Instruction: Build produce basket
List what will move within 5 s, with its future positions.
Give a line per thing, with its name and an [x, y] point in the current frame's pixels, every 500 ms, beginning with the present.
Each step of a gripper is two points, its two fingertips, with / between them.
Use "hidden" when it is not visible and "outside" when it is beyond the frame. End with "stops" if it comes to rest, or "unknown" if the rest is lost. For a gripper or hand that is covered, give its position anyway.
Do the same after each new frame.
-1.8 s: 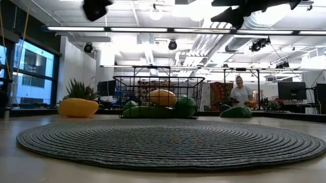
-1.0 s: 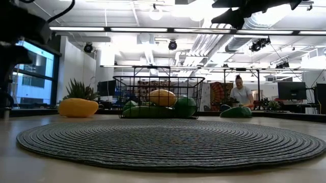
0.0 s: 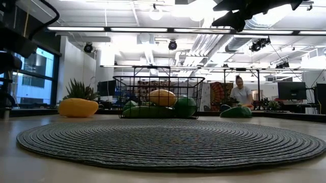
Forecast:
dark green avocado: hidden hidden hidden hidden [33, 49] hidden [140, 6] [145, 12] [148, 26] [147, 74] [144, 89]
robot's left gripper: outside outside outside outside [104, 17]/[100, 1] outside [143, 7]/outside [143, 8]/outside [150, 34]/[158, 23] [147, 75]/[157, 74] [143, 88]/[153, 89]

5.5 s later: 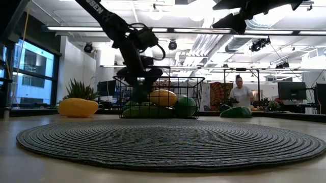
robot's left gripper: [140, 90]/[151, 92] [140, 90]/[152, 93] [140, 75]/[152, 77] [145, 23]/[154, 7] [134, 11]/outside [134, 10]/outside [134, 11]/outside stops
robot's right gripper: [212, 11]/[213, 27] [212, 11]/[213, 27] [212, 11]/[213, 27] [212, 11]/[213, 27] [213, 8]/[212, 25] [213, 8]/[212, 25] [213, 8]/[212, 25] outside/[220, 17] outside outside outside

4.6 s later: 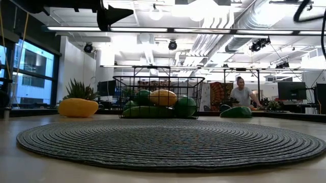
red chili pepper: hidden hidden hidden hidden [224, 32] [216, 27] [203, 19] [190, 12] [169, 40] [161, 77] [157, 90]
robot's left gripper: [134, 11]/outside [133, 13]/outside [133, 13]/outside [133, 13]/outside [133, 13]/outside [134, 12]/outside [135, 4]/outside [135, 6]/outside outside outside [135, 3]/outside
robot's right gripper: outside outside outside outside [270, 31]/[267, 38] outside/[194, 0] outside/[194, 2] [192, 1]/[192, 5] [166, 41]/[168, 42] [160, 77]/[161, 77] [163, 86]/[164, 83]

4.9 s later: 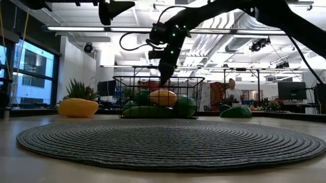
robot's left gripper: [135, 3]/outside [135, 3]/outside [135, 4]/outside [135, 7]/outside [135, 8]/outside [135, 8]/outside [133, 22]/outside [25, 73]/[49, 54] outside outside outside
robot's right gripper: [162, 85]/[163, 83] [176, 74]/[177, 75] [200, 49]/[201, 55] [214, 1]/[210, 15] outside/[210, 15] outside/[210, 15] outside/[210, 15] [214, 2]/[210, 18] [214, 4]/[210, 20] [214, 8]/[210, 23] [214, 9]/[210, 24]

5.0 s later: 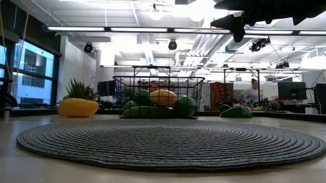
yellow banana: hidden hidden [6, 65] [94, 25] [148, 1] [153, 1] [156, 2] [154, 27] [147, 66] [142, 86] [140, 94]
robot's left gripper: outside outside outside outside outside outside outside [159, 11]/[162, 5] [156, 64]/[160, 62] [148, 83]/[153, 83] [146, 62]/[152, 60]
robot's right gripper: [214, 9]/[210, 24] [213, 10]/[210, 24] [213, 10]/[210, 25] [213, 9]/[210, 23] outside/[209, 8] outside/[209, 8] outside/[209, 8] outside/[209, 9] stops

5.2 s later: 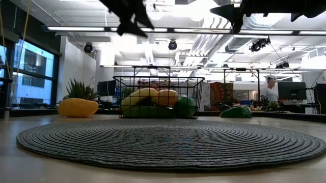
yellow-orange mango: [78, 108] [78, 108] [78, 108] [78, 108] [78, 108] [78, 108] [78, 108] [78, 108] [78, 108] [80, 105] [87, 98]
robot's left gripper: [148, 39]/[154, 32] [136, 21]/[138, 7] [131, 18]/[131, 4] [132, 17]/[131, 3] [130, 23]/[133, 10] [99, 62]/[100, 61] [85, 86]/[85, 87] [83, 108]/[76, 111] [82, 114]/[75, 118] [81, 115]/[75, 118] [88, 106]/[85, 108]
robot's right gripper: outside/[209, 11] outside/[209, 10] outside/[209, 11] outside/[209, 11] outside/[209, 12] outside/[209, 12] outside/[209, 13] [210, 2]/[209, 16] stops

